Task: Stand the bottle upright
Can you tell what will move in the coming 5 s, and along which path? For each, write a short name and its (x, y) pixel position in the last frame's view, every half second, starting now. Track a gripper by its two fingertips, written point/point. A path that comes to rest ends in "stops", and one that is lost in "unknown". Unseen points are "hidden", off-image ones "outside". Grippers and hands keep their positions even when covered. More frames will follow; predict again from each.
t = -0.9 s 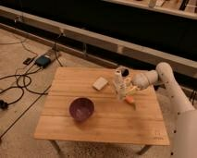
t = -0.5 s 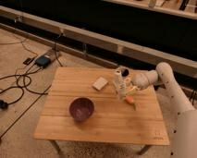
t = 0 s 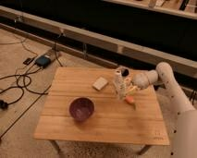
clear plastic bottle: (120, 85) (120, 85) (120, 85) (125, 86) (128, 90) (129, 95) (129, 97) (127, 100) (130, 101) (130, 103) (128, 104)
robot's right gripper: (118, 92)/(118, 91) (118, 92)/(118, 91) (118, 92)/(118, 91) (124, 90)/(123, 89) (127, 95)/(126, 94) (126, 99)/(126, 98) (126, 102)/(126, 100) (124, 104)/(124, 103) (128, 104)/(128, 103) (127, 107)/(127, 106) (126, 109)/(126, 107)

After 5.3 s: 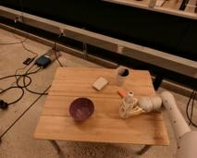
robot's right gripper: (125, 109)/(124, 108) (125, 109)/(124, 108) (125, 109)/(124, 108) (125, 109)/(124, 108) (125, 112)/(123, 106) (128, 118)/(122, 101) stops

